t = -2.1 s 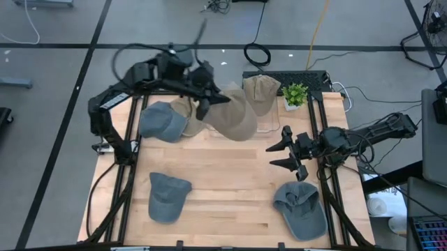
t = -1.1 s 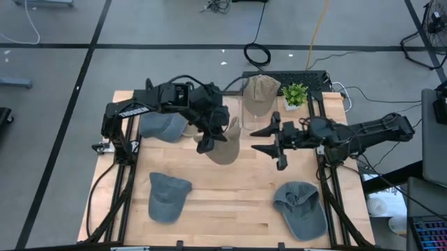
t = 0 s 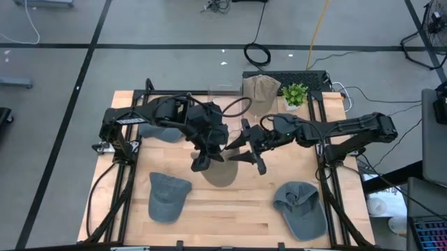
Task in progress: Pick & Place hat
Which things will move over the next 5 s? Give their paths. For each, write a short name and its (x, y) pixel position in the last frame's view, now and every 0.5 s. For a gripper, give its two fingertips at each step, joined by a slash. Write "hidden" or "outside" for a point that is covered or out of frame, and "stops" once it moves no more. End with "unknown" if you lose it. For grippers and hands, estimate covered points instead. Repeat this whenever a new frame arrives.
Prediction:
tan baseball cap: (217, 160) (221, 158) (236, 142) (250, 126) (258, 109) (261, 91) (259, 96) stops
robot's left gripper: (223, 160)/(223, 160) (226, 159)/(226, 160) (223, 147)/(223, 153) (224, 133)/(224, 146) (225, 130)/(226, 144) stops
robot's right gripper: (228, 159)/(226, 150) (228, 155)/(228, 155) (241, 152)/(241, 152) (257, 129)/(257, 129) (263, 96)/(263, 96) (266, 77)/(266, 77) (258, 83)/(258, 83) (260, 84)/(260, 84) (264, 86)/(264, 86) (261, 90)/(262, 86) (263, 85)/(269, 75)

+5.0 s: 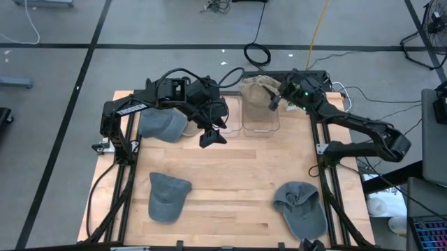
blue-gray baseball cap: (162, 122) (162, 122) (162, 122) (162, 122) (162, 122) (162, 122) (162, 122) (162, 123) (162, 124) (165, 131) (166, 134)
robot's left gripper: (225, 128)/(226, 142) (211, 111)/(214, 126) (206, 105)/(209, 121) (199, 93)/(200, 109) (193, 94)/(191, 107) (197, 97)/(194, 110) (197, 102)/(193, 113) (198, 105)/(194, 115) (196, 110)/(195, 111) (193, 111)/(193, 111) (189, 100)/(189, 100)
robot's right gripper: (263, 85)/(269, 75) (261, 95)/(267, 85) (252, 104)/(255, 93) (245, 111)/(246, 96) (246, 113)/(247, 98) (245, 117)/(246, 102) (245, 120)/(246, 105) (245, 121)/(246, 107) (245, 119)/(246, 104) (245, 123)/(246, 107) (245, 116)/(247, 101)

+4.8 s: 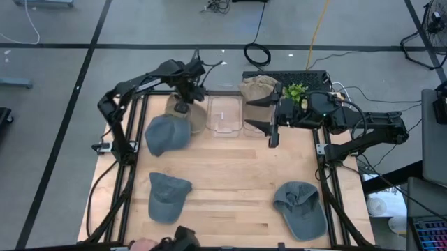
tan baseball cap: (186, 113) (185, 105) (187, 99) (191, 95) (196, 91) (200, 92) (203, 94) (205, 92) (211, 89) (224, 82) (230, 76)
blue-gray baseball cap: (167, 135) (168, 130) (171, 124) (172, 126) (180, 125) stops
robot's left gripper: (192, 104)/(192, 104) (183, 92)/(183, 92) (188, 85)/(188, 85) (189, 82)/(189, 83) (188, 79)/(188, 79) (191, 84)/(192, 84) (192, 87)/(192, 88) (193, 92)/(193, 92) (191, 86)/(196, 94) (193, 86)/(200, 101) (203, 99)/(204, 105)
robot's right gripper: (245, 120)/(246, 104) (245, 116)/(247, 102) (245, 117)/(247, 102) (245, 117)/(247, 103) (245, 119)/(246, 107) (233, 111)/(237, 98) (228, 107)/(233, 95) (231, 100)/(232, 100) (243, 96)/(243, 96) (258, 87)/(258, 87) (260, 85)/(260, 85)

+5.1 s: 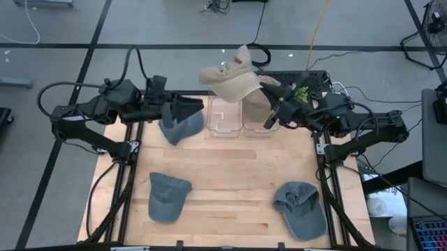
tan baseball cap: (231, 75) (234, 70) (236, 70) (235, 70) (234, 76) (231, 90) (221, 109) (217, 127) (219, 138) (229, 145) (239, 150)
robot's left gripper: (204, 101)/(205, 105) (211, 99)/(212, 99) (232, 95)/(229, 93) (231, 93)/(230, 92) (230, 98)/(230, 98) (226, 114)/(226, 115) (210, 127)/(210, 128) (200, 148)/(199, 149) (201, 151)/(200, 152) (206, 156)/(206, 156) (214, 158)/(213, 159)
robot's right gripper: (260, 85)/(260, 85) (266, 85)/(266, 85) (265, 85)/(265, 85) (266, 86)/(266, 86) (264, 92)/(267, 88) (263, 116)/(274, 101) (254, 138)/(261, 120) (247, 139)/(248, 122) (246, 116)/(246, 103) (245, 117)/(242, 106) (245, 133)/(241, 122)

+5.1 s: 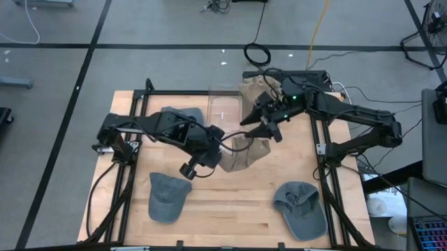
tan baseball cap: (241, 151) (241, 151) (244, 150) (253, 145) (259, 131) (261, 110) (263, 94) (262, 99) (261, 104) (261, 107) (261, 109)
robot's left gripper: (215, 160)/(214, 160) (214, 160)/(213, 160) (212, 160)/(211, 160) (205, 149)/(203, 154) (203, 114)/(203, 120) (175, 87)/(176, 93) stops
robot's right gripper: (245, 136)/(241, 125) (242, 145)/(238, 136) (237, 147)/(237, 147) (255, 139)/(255, 139) (272, 125)/(272, 125) (268, 102)/(268, 102) (266, 81)/(266, 81) (262, 88)/(262, 88) (256, 97)/(256, 97) (255, 102)/(255, 102) (256, 102)/(257, 98)

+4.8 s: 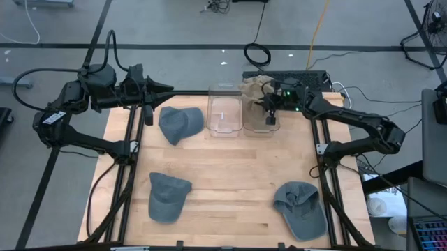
robot's left gripper: (174, 88)/(176, 93) (174, 88)/(176, 94) (174, 88)/(176, 93) (174, 88)/(176, 93) (174, 93)/(175, 99) (174, 94)/(175, 99) (174, 92)/(176, 97) (174, 92)/(176, 97) (175, 94)/(176, 99) stops
robot's right gripper: (255, 101)/(255, 100) (259, 99)/(262, 90) (256, 117)/(256, 117) (246, 135)/(246, 135) (251, 132)/(251, 132) (262, 148)/(262, 148) (267, 178)/(267, 178) (272, 219)/(272, 219) (274, 240)/(274, 240) (275, 249)/(275, 249) (287, 236)/(296, 229)

